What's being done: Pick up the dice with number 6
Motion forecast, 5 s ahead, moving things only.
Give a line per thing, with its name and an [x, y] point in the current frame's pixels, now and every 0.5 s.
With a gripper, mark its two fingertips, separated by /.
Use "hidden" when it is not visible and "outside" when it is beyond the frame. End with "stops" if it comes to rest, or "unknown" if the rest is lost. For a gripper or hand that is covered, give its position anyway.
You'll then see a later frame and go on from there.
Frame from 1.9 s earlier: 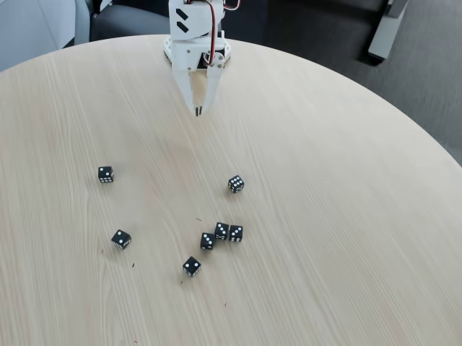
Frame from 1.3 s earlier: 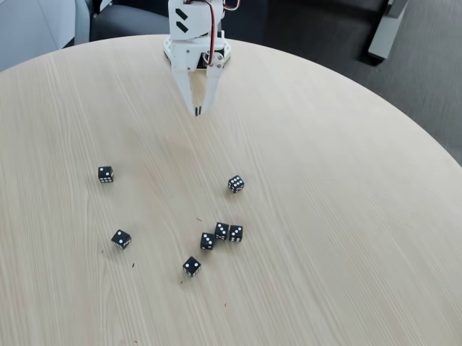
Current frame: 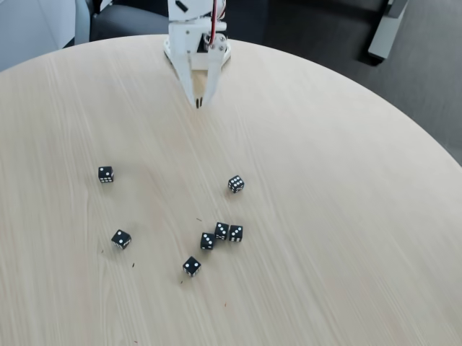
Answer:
white robot gripper: [197, 108]/[201, 107] [199, 127]/[214, 132] [201, 146]/[227, 157] [204, 164]/[237, 177] [209, 179]/[241, 192] [210, 185]/[240, 200] [224, 183]/[253, 197] [234, 182]/[256, 192] [235, 182]/[251, 190] [232, 183]/[252, 194] [232, 180]/[246, 188]

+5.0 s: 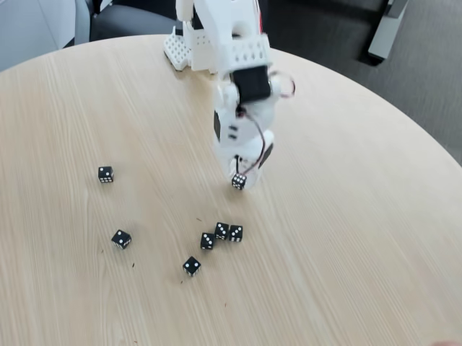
black die with white pips: [239, 182] [250, 122] [240, 85] [209, 96] [207, 110] stops
white robot gripper: [232, 180]/[246, 188] [241, 127]/[260, 128] [231, 93]/[251, 92] [202, 102]/[219, 102] [200, 115]/[216, 114] stops

